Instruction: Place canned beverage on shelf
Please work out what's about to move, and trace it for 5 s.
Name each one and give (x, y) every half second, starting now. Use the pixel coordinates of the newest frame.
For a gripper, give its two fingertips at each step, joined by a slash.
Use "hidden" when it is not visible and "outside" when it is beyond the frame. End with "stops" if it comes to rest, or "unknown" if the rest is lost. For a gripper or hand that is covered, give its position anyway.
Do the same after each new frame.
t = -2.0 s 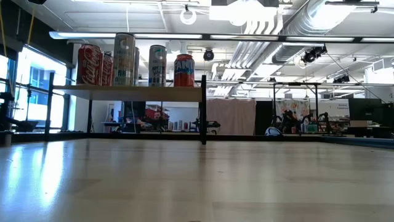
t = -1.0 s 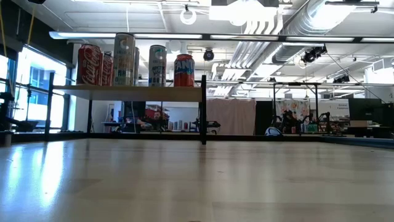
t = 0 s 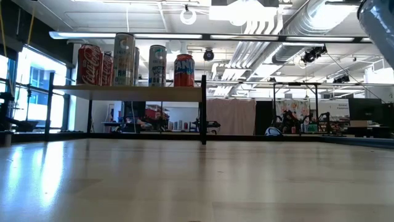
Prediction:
silver Celsius Arctic Vibe can: (381, 32) (382, 51) (289, 53) (217, 67) (197, 91) (186, 90) (188, 100) (189, 107) stops
robot's right gripper: (383, 24)/(390, 42) outside/(382, 13) (277, 19)/(287, 30) (211, 38)/(222, 47) (191, 66)/(199, 70) (181, 64)/(187, 69) (181, 74)/(186, 78) (183, 81)/(188, 85) (183, 81)/(189, 85) (184, 78)/(193, 81) (187, 65)/(199, 72)

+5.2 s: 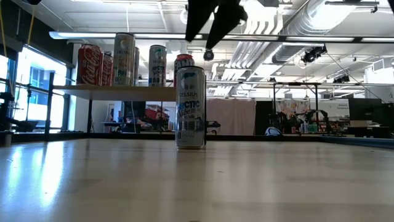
silver Celsius Arctic Vibe can: (190, 107) (190, 107) (190, 107) (189, 108) (186, 108) (180, 109) (175, 108) (159, 78) (151, 55) (148, 50) (148, 52)
robot's right gripper: (189, 55)/(205, 61) (192, 48)/(222, 59) (181, 83)/(210, 90) (171, 102)/(201, 106) (168, 104)/(197, 111) (165, 111)/(191, 120) (166, 114)/(186, 120) (149, 87)/(170, 93) (140, 50)/(161, 58) (141, 52)/(160, 59) (140, 47)/(158, 54)

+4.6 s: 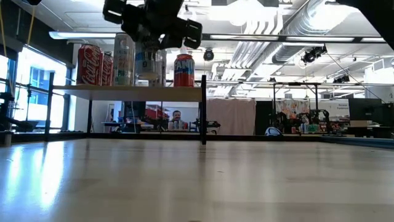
silver Celsius Arctic Vibe can: (147, 49) (149, 52) (150, 55) (151, 59) stops
robot's right gripper: (140, 48)/(159, 55) (140, 49)/(157, 56) (143, 57)/(159, 64) (144, 61)/(159, 67) (142, 62)/(158, 69) (141, 62)/(159, 69) (141, 61)/(165, 69) (140, 62)/(167, 70) (134, 51)/(166, 59) (143, 7)/(194, 21) (258, 104)/(324, 111)

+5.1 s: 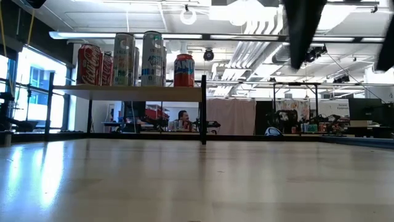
orange Fanta can: hidden hidden hidden hidden hidden hidden (278, 106) (263, 108) (240, 112) (216, 115) (207, 117)
robot's right gripper: (289, 92)/(363, 96) (379, 26)/outside outside outside outside (363, 101)/outside (299, 103)/(344, 100) (218, 99)/(252, 100) (186, 105)/(215, 108) (192, 109)/(219, 110) (193, 110)/(221, 111)

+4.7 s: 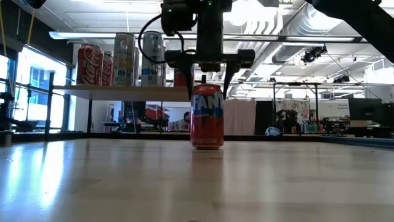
orange Fanta can: (207, 117) (208, 117) (208, 117) (208, 117) (208, 117) (208, 117) (207, 117) (203, 117) (193, 92) (185, 43) (183, 54)
robot's right gripper: (195, 110)/(221, 110) (192, 112)/(223, 113) (189, 109)/(231, 110) (186, 69)/(233, 83) (189, 108)/(229, 118) (185, 118)/(223, 124) (185, 126)/(220, 132) (185, 128)/(209, 136) (175, 110)/(201, 118) (171, 55)/(195, 61) (170, 66)/(192, 71)

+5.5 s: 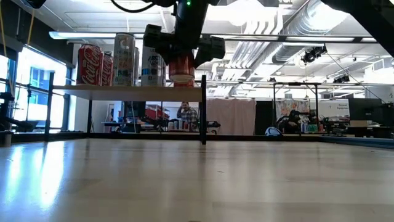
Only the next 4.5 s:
robot's right gripper: (170, 71)/(191, 75) (169, 76)/(189, 81) (169, 79)/(188, 83) (169, 81)/(190, 85) (167, 82)/(194, 86) (165, 80)/(194, 84) (176, 68)/(216, 74) (229, 19)/(267, 41) (259, 28)/(281, 46) (255, 50)/(280, 64)

